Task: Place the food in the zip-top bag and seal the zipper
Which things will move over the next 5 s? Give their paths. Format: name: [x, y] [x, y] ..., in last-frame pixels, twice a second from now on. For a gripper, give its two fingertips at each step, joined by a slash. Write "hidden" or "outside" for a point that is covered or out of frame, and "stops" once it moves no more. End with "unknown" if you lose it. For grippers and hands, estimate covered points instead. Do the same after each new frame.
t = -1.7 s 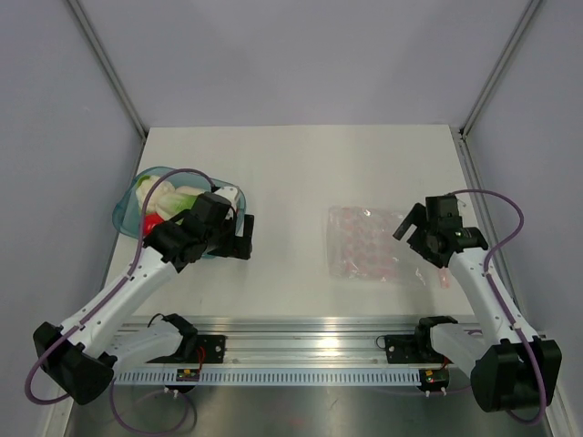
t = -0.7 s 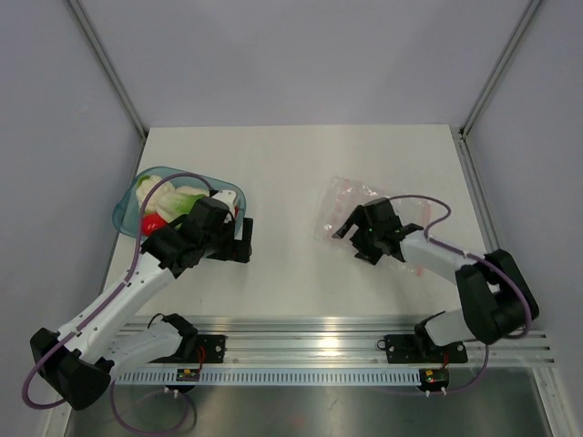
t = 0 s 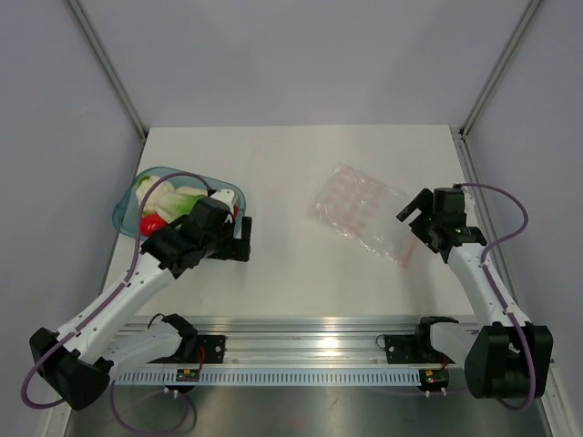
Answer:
clear zip-top bag with pink dots: [369, 216] [369, 216] [369, 213] [351, 208] [322, 211] [309, 211] [305, 210] [307, 211] [308, 211] [314, 209] [324, 208]
robot's left gripper: [216, 244]/[249, 249] [220, 244]/[253, 248] [229, 245]/[261, 251] [276, 226]/[306, 238] [316, 224]/[345, 239] [320, 230]/[345, 242] [321, 234]/[339, 243] [321, 232]/[344, 242] [323, 232]/[342, 240] [331, 234]/[334, 235] [328, 233]/[328, 233]
robot's right gripper: [401, 215]/[423, 236] [406, 231]/[420, 248] [403, 236]/[403, 236] [375, 216]/[375, 216] [344, 223]/[344, 223] [336, 222]/[336, 222] [336, 220]/[336, 220] [337, 222]/[337, 222] [337, 222]/[337, 222] [337, 221]/[338, 222] [358, 208]/[377, 225]

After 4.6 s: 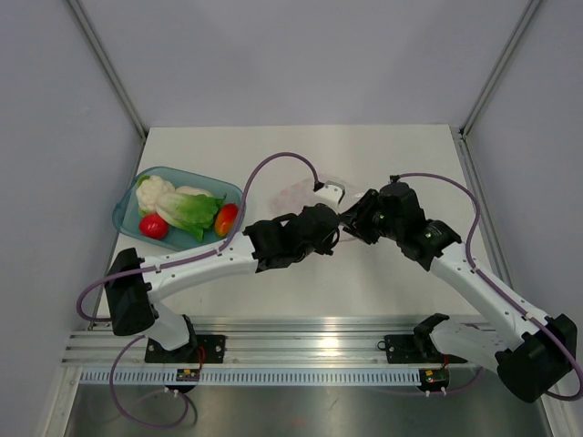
clear zip-top bag with pink dots: [317, 208] [326, 208] [317, 210] [341, 216] [386, 201] [386, 223] [380, 234] [377, 240] [377, 239] [359, 230] [355, 229]
robot's left gripper: [331, 234]/[331, 234] [331, 230]/[331, 230] [329, 225]/[329, 226] [328, 225]/[329, 225] [322, 199]/[350, 212] [334, 213]/[360, 224] [342, 227]/[352, 229] [336, 232]/[336, 232] [337, 231]/[337, 231] [309, 224]/[309, 224] [283, 211]/[307, 213]
robot's right gripper: [336, 219]/[344, 227] [364, 217]/[384, 234] [352, 230]/[365, 243] [363, 231]/[363, 231] [390, 181]/[390, 181] [375, 208]/[375, 208] [361, 214]/[361, 214] [363, 228]/[372, 229] [359, 236]/[359, 236] [352, 227]/[352, 227] [337, 220]/[337, 220]

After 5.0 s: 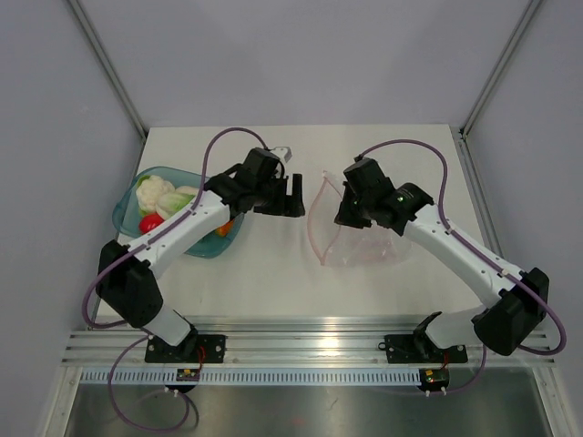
clear zip-top bag with pink dots: [355, 229] [357, 230] [355, 230] [353, 229] [354, 232] [354, 230] [346, 220] [338, 217] [343, 223] [348, 229] [349, 232]
green lettuce head: [189, 212] [189, 212] [189, 212] [189, 213] [175, 195] [211, 179] [254, 178] [263, 177] [205, 170] [189, 204] [185, 214]
robot's left gripper: [278, 209]/[303, 211] [196, 201]/[220, 188] [182, 230]/[205, 212] [194, 223]/[202, 217] [189, 199]/[189, 199] [217, 184]/[218, 184] [251, 184]/[252, 184] [261, 179]/[261, 179] [214, 179]/[214, 179] [178, 212]/[205, 196] [203, 205]/[223, 200]
robot's right gripper: [337, 220]/[337, 220] [334, 221]/[334, 221] [330, 223]/[330, 223] [328, 222]/[328, 222] [328, 224]/[328, 224] [328, 223]/[328, 223] [319, 212]/[319, 212] [311, 207]/[311, 207] [317, 216]/[317, 216] [321, 223]/[321, 223] [320, 226]/[320, 226]

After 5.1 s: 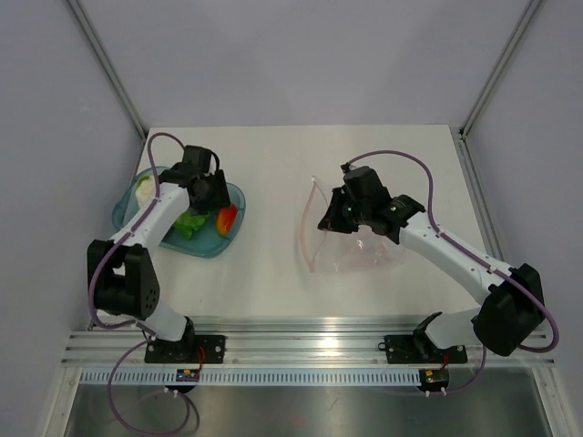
clear zip-top bag with pink dots: [349, 233] [349, 234] [350, 235] [348, 235] [330, 230] [299, 222] [291, 221] [290, 221] [290, 220] [295, 219] [302, 220]
red-orange mango: [226, 219] [226, 219] [226, 219] [223, 212] [220, 199] [229, 195] [243, 194] [245, 202] [247, 206] [279, 217] [333, 237]
robot's left gripper: [208, 211]/[227, 206] [213, 219]/[235, 213] [214, 220]/[236, 214] [214, 211]/[232, 206] [210, 198]/[228, 193] [217, 193]/[235, 188] [238, 199]/[252, 192] [238, 207]/[253, 200] [245, 212]/[260, 206] [237, 201]/[260, 199] [234, 202]/[258, 199]
robot's right gripper: [320, 226]/[320, 226] [321, 228]/[321, 228] [321, 229]/[321, 229] [320, 229]/[320, 229] [304, 216]/[304, 216] [260, 214]/[260, 214] [255, 210]/[255, 210] [254, 206]/[254, 206] [254, 203]/[254, 203] [267, 201]/[267, 201] [271, 204]/[271, 204]

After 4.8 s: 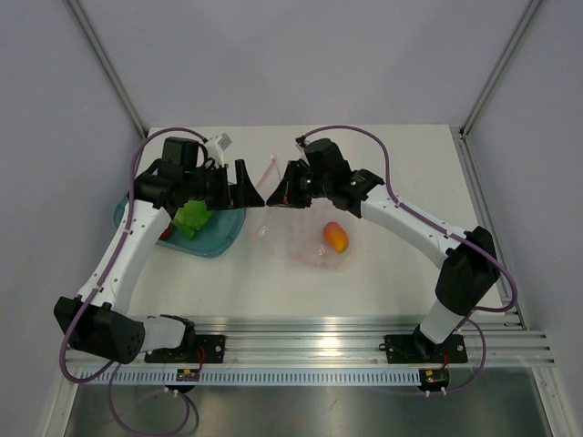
clear zip-top bag with pink dots: [299, 221] [307, 217] [308, 228] [309, 231] [310, 231] [310, 231] stops
green lettuce head: [186, 213] [186, 213] [186, 213] [186, 213] [186, 213] [199, 204] [211, 206] stops
red-orange mango: [335, 237] [329, 238] [326, 246] [326, 246] [329, 246] [330, 246] [332, 247] [333, 247] stops
robot's left gripper: [239, 205]/[263, 202] [194, 197]/[219, 184] [160, 215]/[186, 199] [169, 228]/[195, 211] [197, 225]/[198, 224] [210, 195]/[211, 195] [213, 199]/[219, 170] [192, 186]/[220, 180] [196, 196]/[218, 207] [208, 206]/[227, 220] [214, 207]/[215, 207]
robot's right gripper: [269, 203]/[269, 203] [289, 199]/[289, 199] [296, 214]/[296, 214] [292, 216]/[292, 216] [291, 219]/[291, 219] [291, 219]/[291, 219] [296, 222]/[296, 222] [294, 222]/[294, 222] stops

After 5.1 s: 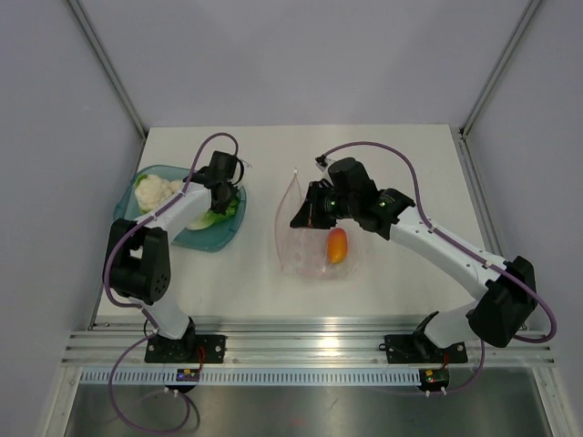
clear zip-top bag with pink dots: [314, 233] [314, 233] [300, 225] [278, 216] [278, 216] [286, 216] [291, 218] [291, 218] [286, 217] [284, 216] [280, 215]
green lettuce head: [211, 207] [204, 170] [226, 152] [236, 142] [238, 148] [237, 155] [237, 162] [235, 165] [231, 167] [228, 165] [237, 183]
red-orange mango: [337, 245] [338, 245] [330, 241] [295, 239] [295, 236] [306, 234] [314, 233] [315, 235] [309, 237] [309, 235] [306, 226]
robot's left gripper: [214, 207]/[215, 207] [197, 170]/[198, 170] [217, 157]/[217, 157] [228, 149]/[228, 149] [233, 156]/[233, 156] [230, 163]/[230, 163] [228, 168]/[229, 168] [225, 175]/[225, 174] [221, 179]/[221, 179] [221, 175]/[221, 175] [237, 197]/[237, 197]
robot's right gripper: [292, 224]/[292, 224] [289, 223]/[290, 223] [273, 206]/[273, 206] [256, 196]/[256, 196] [256, 199]/[256, 199] [261, 204]/[261, 204] [265, 205]/[265, 205] [267, 202]/[267, 202] [267, 196]/[267, 196] [260, 200]/[260, 200] [255, 195]/[255, 195]

